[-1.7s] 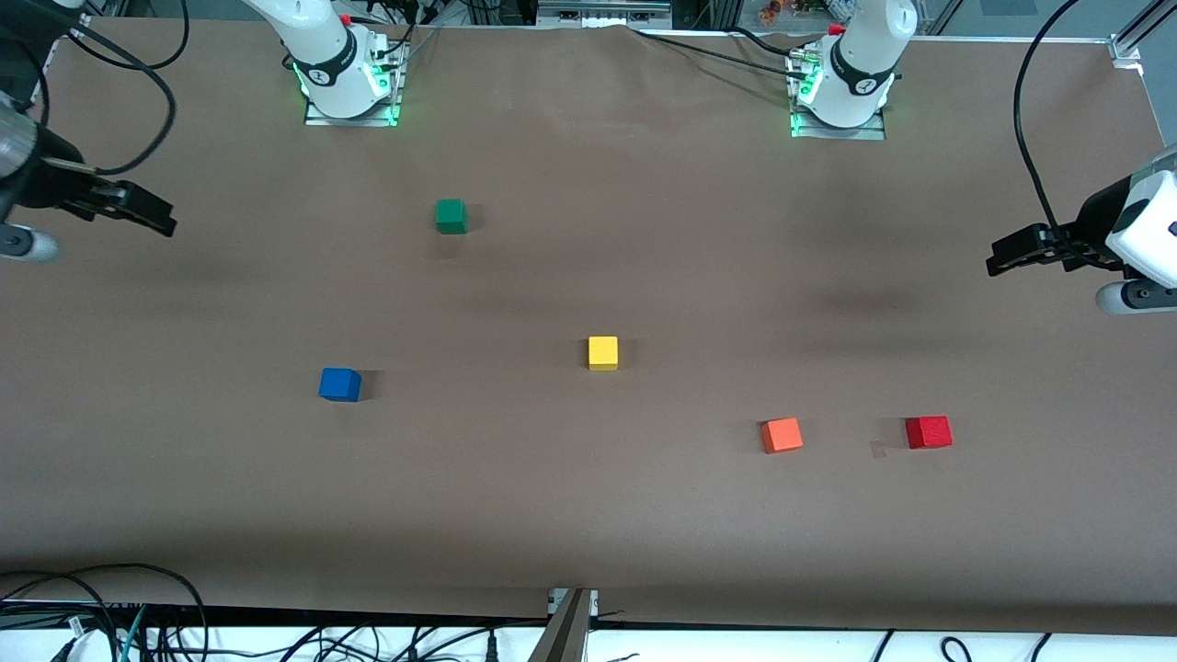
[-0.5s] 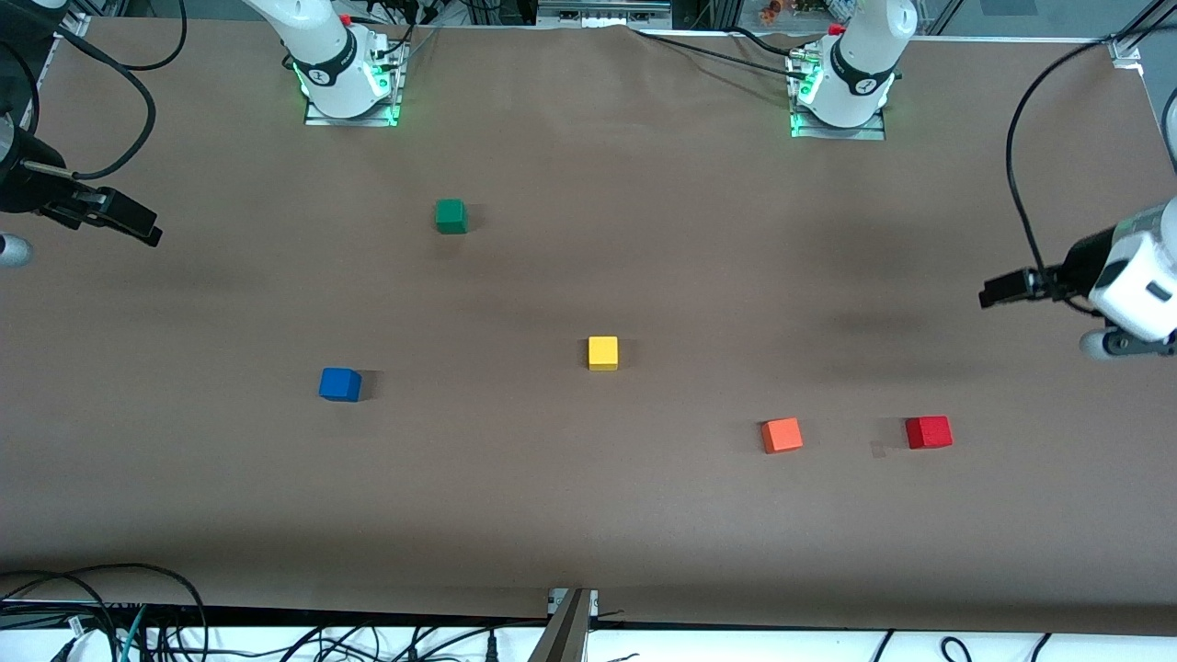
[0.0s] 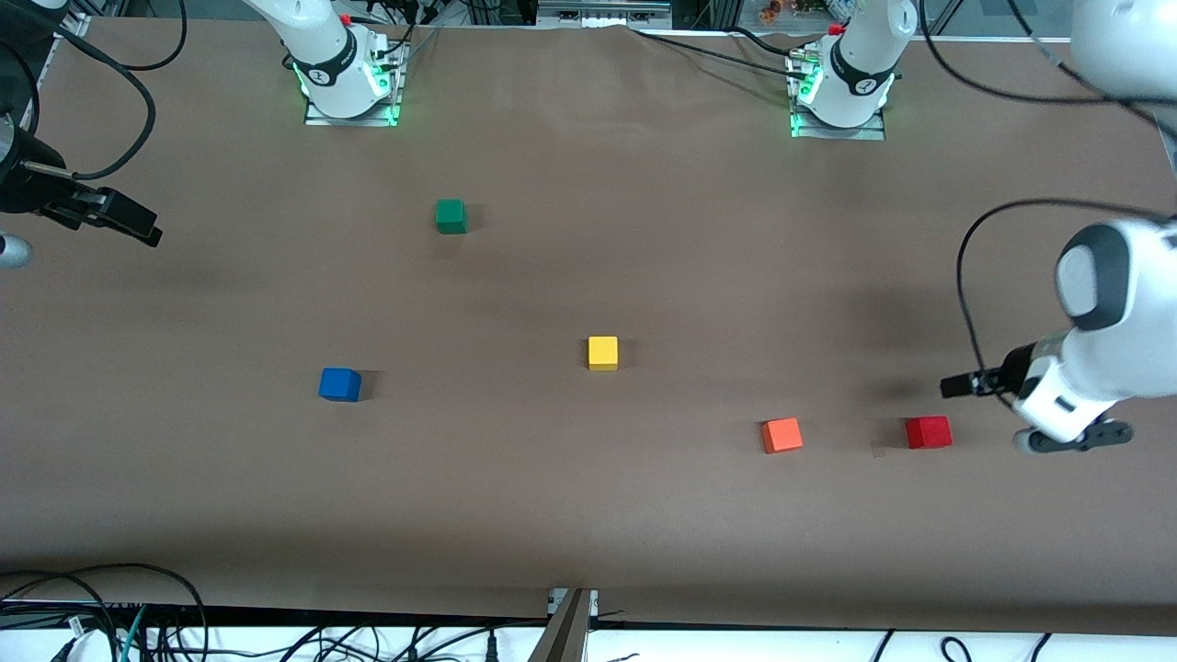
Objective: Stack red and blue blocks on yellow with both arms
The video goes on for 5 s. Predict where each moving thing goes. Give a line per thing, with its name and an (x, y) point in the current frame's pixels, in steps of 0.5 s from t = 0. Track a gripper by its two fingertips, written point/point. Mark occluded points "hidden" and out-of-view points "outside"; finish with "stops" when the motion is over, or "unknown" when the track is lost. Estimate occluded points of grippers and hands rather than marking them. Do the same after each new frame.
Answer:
red block: (929, 432) (929, 432) (929, 432) (929, 434) (917, 443) (776, 417) (620, 336) (615, 338) (609, 340) stops
robot's left gripper: (944, 390)/(1001, 383) (921, 422)/(972, 416) (909, 425)/(958, 423) (904, 424)/(936, 423) (904, 435)/(934, 435) (772, 410)/(805, 414) (623, 339)/(655, 344) (586, 327)/(616, 332) stops
robot's right gripper: (82, 224)/(154, 239) (82, 224)/(154, 240) (87, 226)/(157, 242) (87, 230)/(157, 244) (87, 230)/(157, 245) (86, 231)/(156, 246) (93, 241)/(162, 256) (118, 263)/(186, 272) (177, 321)/(239, 315) (243, 384)/(298, 377) (282, 393)/(332, 387)

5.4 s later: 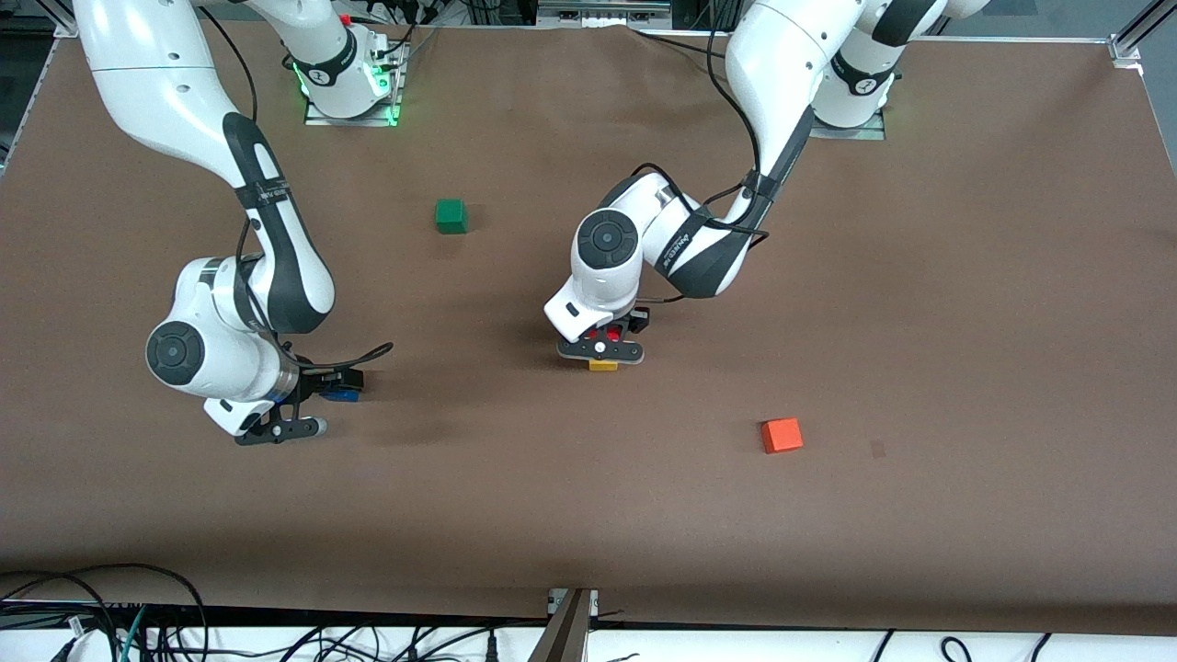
blue block: (340, 384) (340, 384) (340, 384) (372, 377) (454, 361) (537, 344) (586, 340) (597, 340) stops
robot's left gripper: (587, 328)/(616, 331) (585, 332)/(615, 334) (580, 340)/(625, 343) (645, 376)/(705, 372) (854, 379)/(925, 376) (1019, 321)/(1094, 319) (993, 280)/(1064, 279) stops
robot's right gripper: (306, 393)/(355, 386) (313, 387)/(358, 382) (324, 386)/(351, 382) (319, 382)/(348, 378) (398, 367)/(430, 364) (516, 343)/(548, 344) (569, 334)/(600, 337) (580, 336)/(611, 339) (586, 337)/(617, 339) (585, 337)/(618, 340) (564, 334)/(617, 341)

